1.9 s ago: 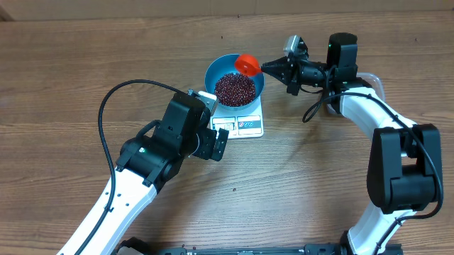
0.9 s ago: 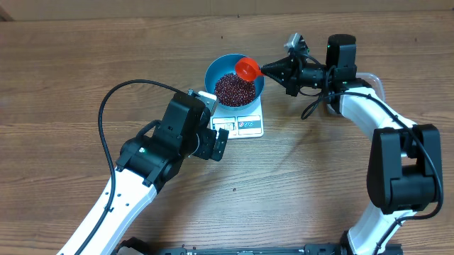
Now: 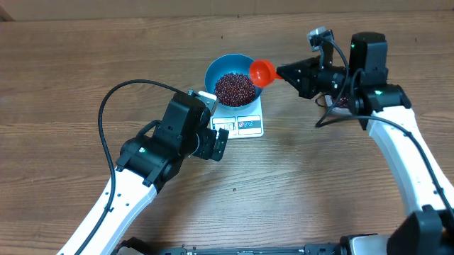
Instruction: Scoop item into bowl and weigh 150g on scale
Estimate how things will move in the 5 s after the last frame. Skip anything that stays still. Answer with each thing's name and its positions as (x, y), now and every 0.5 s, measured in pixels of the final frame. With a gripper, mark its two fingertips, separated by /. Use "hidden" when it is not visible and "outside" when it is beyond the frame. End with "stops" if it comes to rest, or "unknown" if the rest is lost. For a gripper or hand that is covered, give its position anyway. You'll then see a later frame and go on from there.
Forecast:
orange measuring scoop: (265, 73) (302, 88) hidden hidden hidden hidden (359, 99) (356, 98) (353, 98) (350, 97) (348, 97)
robot's right gripper: (280, 71)/(280, 71) (312, 88)/(312, 88) (344, 93)/(344, 93) (365, 80)/(365, 80) (375, 89)/(375, 89) (366, 89)/(366, 89) (361, 92)/(361, 92) (344, 94)/(344, 94) (352, 94)/(352, 94) (354, 96)/(354, 96) (350, 94)/(350, 94)

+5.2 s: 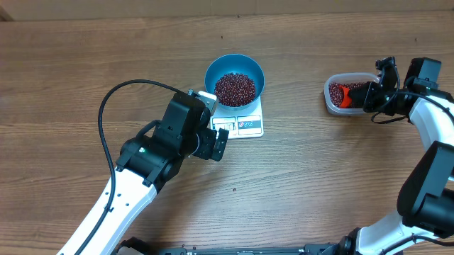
orange measuring scoop: (346, 96) (345, 96) (346, 96) (347, 96) (349, 95) (351, 93) (350, 89) (348, 86) (332, 86) (314, 87) (301, 89)
robot's right gripper: (349, 94)/(349, 94) (347, 94)/(347, 94) (356, 97)/(356, 97) (361, 97)/(361, 97) (362, 94)/(362, 94) (368, 92)/(368, 92) (367, 90)/(367, 90) (366, 88)/(366, 88) (351, 86)/(351, 86) (331, 86)/(331, 86) (319, 87)/(319, 87)

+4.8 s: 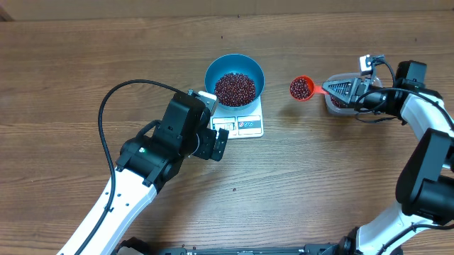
orange measuring scoop: (305, 89) (295, 91) (281, 86) (263, 84) (247, 79) (246, 71) (248, 68) (248, 67) stops
robot's right gripper: (323, 87)/(323, 87) (312, 88)/(312, 88) (299, 82)/(299, 82) (279, 79)/(279, 79) (260, 74)/(260, 74) (259, 68)/(259, 68) stops

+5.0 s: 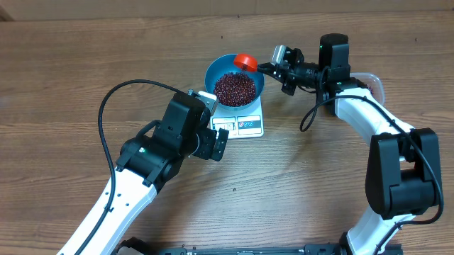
orange measuring scoop: (248, 64) (240, 66) (253, 55) (305, 59) (344, 71) (360, 80) (361, 86) (353, 90) (360, 88) (360, 89) (357, 91)
robot's right gripper: (259, 67)/(259, 67) (253, 70)/(253, 70) (263, 61)/(263, 61) (316, 55)/(316, 55) (341, 77)/(341, 77) (361, 84)/(361, 84) (364, 82)/(364, 82) (358, 85)/(358, 85) (365, 83)/(365, 83) (366, 85)/(367, 85) (359, 87)/(359, 87)

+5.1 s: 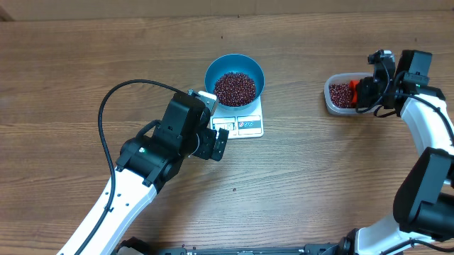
orange measuring scoop: (356, 91) (347, 94) (345, 94) (343, 94) (344, 94) (347, 93) (351, 91) (354, 90) (353, 88) (349, 88) (344, 86)
robot's right gripper: (356, 87)/(356, 87) (347, 90)/(347, 90) (345, 91)/(345, 91) (343, 90)/(343, 90) (350, 90)/(350, 90) (351, 89)/(351, 89) (366, 88)/(366, 88) (369, 87)/(369, 87) (368, 87)/(368, 87) (365, 86)/(365, 86) (361, 84)/(361, 84)

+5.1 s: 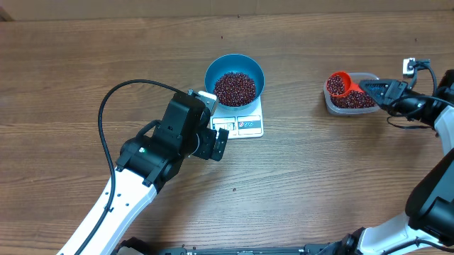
orange measuring scoop: (343, 85) (311, 86) (284, 83) (260, 78) (253, 69) (240, 72) (241, 73) (241, 74) (241, 74) (242, 74) (253, 69)
robot's right gripper: (359, 84)/(359, 84) (328, 84)/(328, 84) (300, 79)/(300, 79) (276, 72)/(276, 72) (265, 66)/(265, 66) (252, 70)/(252, 70) (252, 72)/(252, 72) (252, 72)/(252, 72) (252, 72)/(252, 72) (252, 72)/(252, 72) (269, 64)/(269, 64)

